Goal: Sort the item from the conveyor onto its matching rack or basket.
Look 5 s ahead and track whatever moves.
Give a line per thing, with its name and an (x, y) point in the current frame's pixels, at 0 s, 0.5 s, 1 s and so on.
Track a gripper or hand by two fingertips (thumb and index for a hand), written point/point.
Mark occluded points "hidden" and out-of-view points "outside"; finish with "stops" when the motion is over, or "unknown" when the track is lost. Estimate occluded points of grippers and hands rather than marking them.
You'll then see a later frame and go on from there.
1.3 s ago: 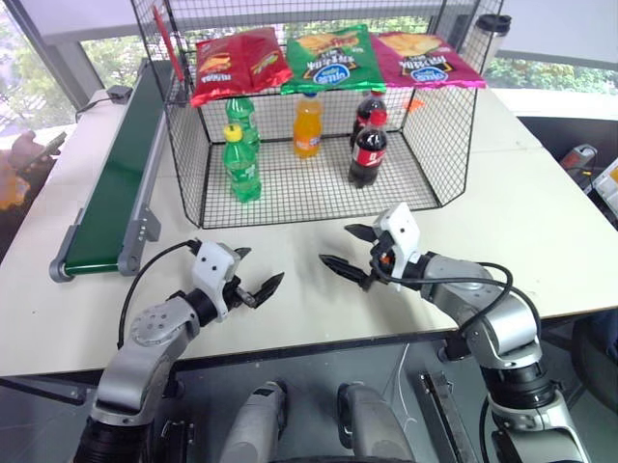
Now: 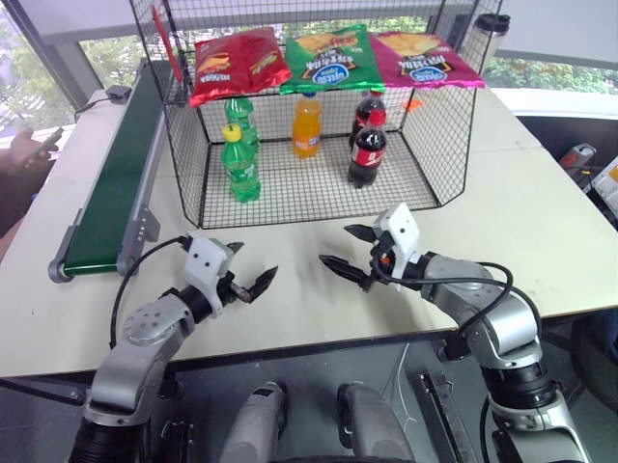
orange soda bottle with blue cap: hidden (99, 62) (127, 65) (126, 82) (115, 106) (100, 136) (80, 172) (64, 201) (89, 181) (217, 210) (283, 232)
left gripper: (244, 242)/(278, 266) (160, 204)/(206, 220) (105, 223)/(152, 230) (76, 232)/(125, 235) (58, 232)/(111, 232) (56, 226)/(108, 226) (58, 220)/(109, 219) (70, 224)/(114, 221) (107, 204)/(149, 202) (221, 228)/(256, 243) (278, 244)/(310, 266)
right gripper: (344, 227)/(319, 255) (331, 210)/(309, 245) (323, 206)/(302, 246) (319, 210)/(299, 250) (316, 213)/(296, 254) (312, 217)/(295, 259) (313, 219)/(297, 261) (315, 218)/(298, 261) (316, 218)/(298, 261) (313, 213)/(295, 257) (310, 207)/(292, 250)
hand on the right: outside (75, 39)/(93, 30) (106, 26)/(127, 38) outside outside outside outside outside outside outside outside

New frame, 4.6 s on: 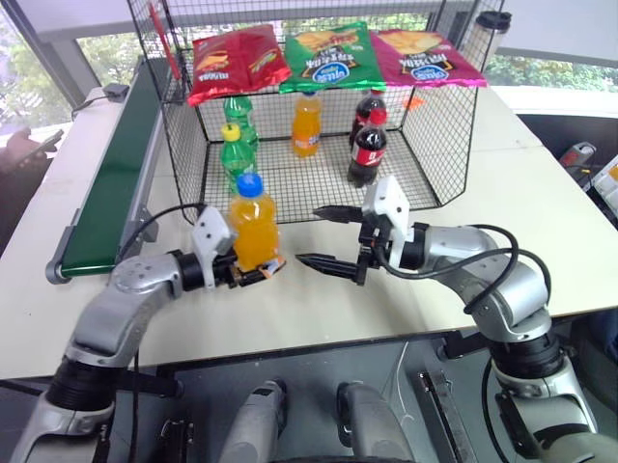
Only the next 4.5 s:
orange soda bottle with blue cap: (254, 226) (291, 233) (303, 239) (305, 238) (308, 235) (313, 194) (321, 161) (319, 163) (316, 166) (314, 168)
left gripper: (252, 241)/(285, 261) (284, 245)/(316, 267) (295, 250)/(326, 273) (295, 245)/(326, 274) (294, 237)/(318, 272) (244, 205)/(276, 232) (244, 208)/(280, 231) (245, 210)/(282, 232) (246, 212)/(283, 233) (247, 214)/(285, 236)
right gripper: (312, 211)/(295, 256) (310, 206)/(292, 249) (310, 204)/(289, 246) (311, 206)/(291, 242) (313, 206)/(295, 237) (320, 168)/(297, 192) (329, 143)/(306, 155) (339, 138)/(311, 154) (349, 132)/(315, 153) (357, 154)/(321, 176)

